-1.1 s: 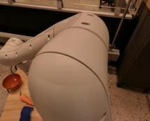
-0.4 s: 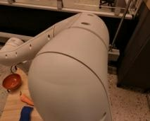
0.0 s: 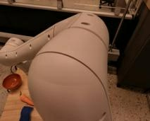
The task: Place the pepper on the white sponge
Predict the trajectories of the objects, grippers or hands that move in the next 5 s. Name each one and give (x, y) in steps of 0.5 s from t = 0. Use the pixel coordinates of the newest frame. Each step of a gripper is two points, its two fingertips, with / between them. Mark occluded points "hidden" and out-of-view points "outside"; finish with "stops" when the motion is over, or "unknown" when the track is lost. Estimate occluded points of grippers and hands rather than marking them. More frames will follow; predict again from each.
robot's right gripper: (46, 79)/(44, 81) (46, 79)/(44, 81) (45, 78)/(43, 80) (41, 73)/(39, 75) (37, 79)/(35, 81) (32, 80)/(30, 82) (32, 84)/(26, 93) (30, 82)/(20, 98) (29, 85)/(20, 101) (24, 90)/(16, 108) (24, 95)/(19, 107)

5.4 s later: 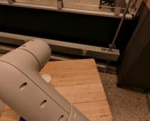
robot's right gripper: (24, 96)/(20, 105) (25, 94)/(18, 108) (25, 95)/(19, 108) (23, 100)/(21, 104) (24, 97)/(22, 100) (24, 91)/(23, 94) (24, 93)/(22, 97) (20, 103)/(18, 107) (17, 115)/(15, 119) (17, 115)/outside (18, 112)/outside

